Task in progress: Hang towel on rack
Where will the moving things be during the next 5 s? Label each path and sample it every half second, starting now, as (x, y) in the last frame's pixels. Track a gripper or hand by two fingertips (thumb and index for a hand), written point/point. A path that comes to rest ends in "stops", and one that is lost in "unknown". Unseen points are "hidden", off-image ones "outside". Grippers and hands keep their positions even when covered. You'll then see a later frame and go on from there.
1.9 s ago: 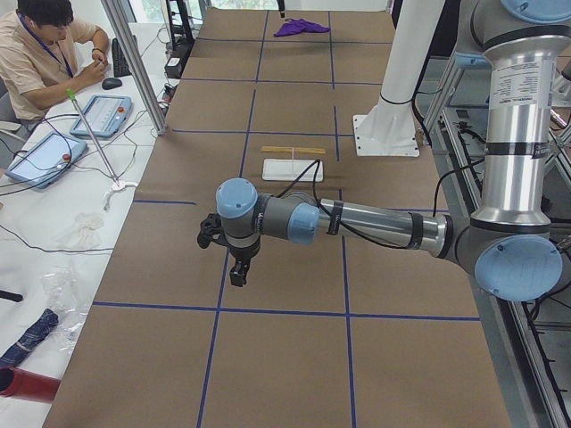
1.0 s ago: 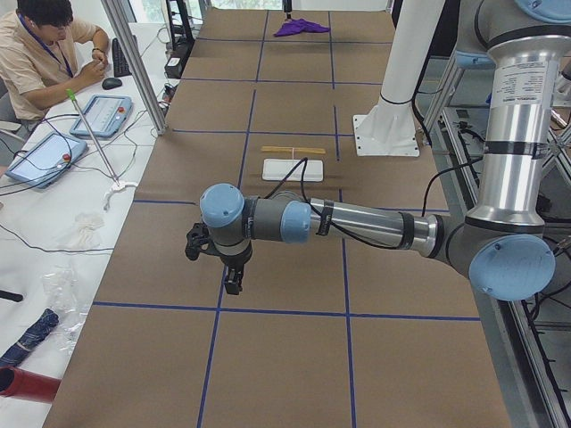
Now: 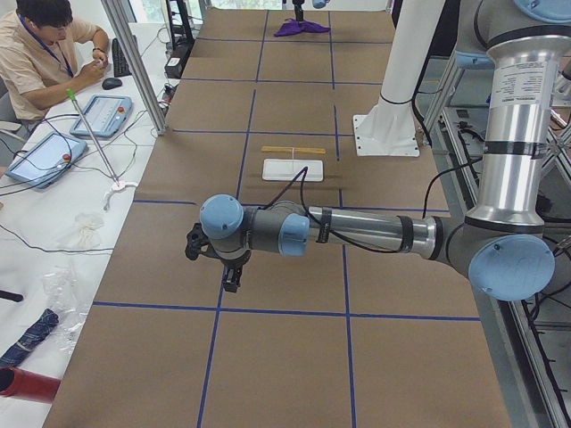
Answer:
purple towel: (300, 28) (299, 28) (299, 28) (291, 28) (281, 29) (284, 54) (291, 76) (296, 84) (296, 85) stops
left gripper: (229, 291)/(234, 288) (231, 290)/(235, 287) (232, 289)/(236, 286) (234, 271)/(238, 268) (236, 249)/(241, 247) (239, 192)/(244, 190) (247, 152)/(252, 150) (258, 132)/(264, 131) (268, 119)/(273, 118) (277, 108)/(282, 107) (284, 104)/(289, 104)
right gripper: (298, 22)/(302, 22) (300, 23)/(304, 23) (303, 24)/(306, 24) (294, 17)/(297, 17) (283, 7)/(285, 7) (285, 28)/(287, 28) (293, 49)/(296, 49) (298, 57)/(301, 57) stops
hand on the left: (99, 62)/(105, 64) (99, 62)/(105, 64) (99, 62)/(105, 64) (98, 62)/(105, 64) (97, 62)/(104, 63) (97, 62)/(103, 64) (97, 63)/(104, 64) (98, 63)/(104, 65) (98, 63)/(104, 65) (96, 61)/(102, 62) (90, 58)/(95, 56)

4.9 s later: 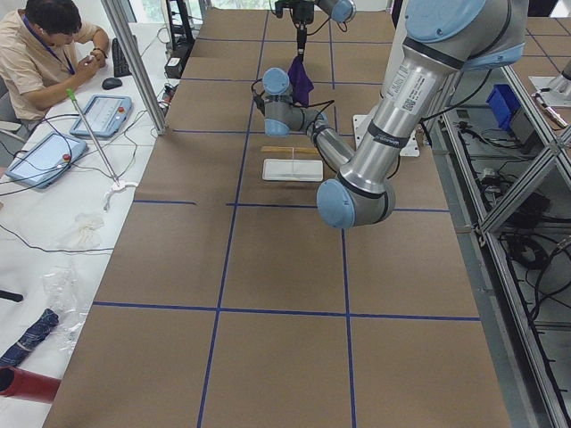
purple towel: (298, 85) (291, 109) (286, 133) (291, 139) (295, 146) (298, 150) (299, 153) stops
left gripper: (285, 103)/(289, 103) (283, 106)/(287, 106) (282, 111)/(284, 111) (280, 133)/(283, 133) (279, 156)/(282, 156) (276, 182)/(279, 182) (273, 212)/(276, 210) (268, 242)/(273, 241) (262, 281)/(267, 279) (256, 319)/(262, 318) (266, 306)/(272, 305)
right gripper: (299, 58)/(302, 58) (298, 59)/(302, 59) (297, 60)/(301, 60) (293, 59)/(297, 59) (289, 57)/(293, 57) (284, 55)/(288, 55) (278, 52)/(281, 52) (274, 47)/(277, 47) (281, 32)/(284, 32) (289, 17)/(291, 17) (290, 17)/(293, 17)
hand on the left: (90, 58)/(95, 56) (90, 58)/(95, 57) (90, 59)/(96, 57) (93, 62)/(99, 60) (96, 64)/(102, 63) (97, 65)/(104, 64) (98, 64)/(104, 64) (95, 65)/(101, 67) (72, 79)/(78, 83) (49, 93)/(54, 98) (33, 110)/(38, 117)
hand on the right: (93, 56)/(98, 62) (93, 56)/(98, 62) (93, 56)/(98, 62) (94, 57)/(100, 63) (96, 58)/(102, 64) (96, 59)/(103, 64) (96, 59)/(103, 64) (96, 59)/(102, 64) (91, 59)/(98, 65) (87, 60)/(94, 67) (46, 94)/(50, 103)

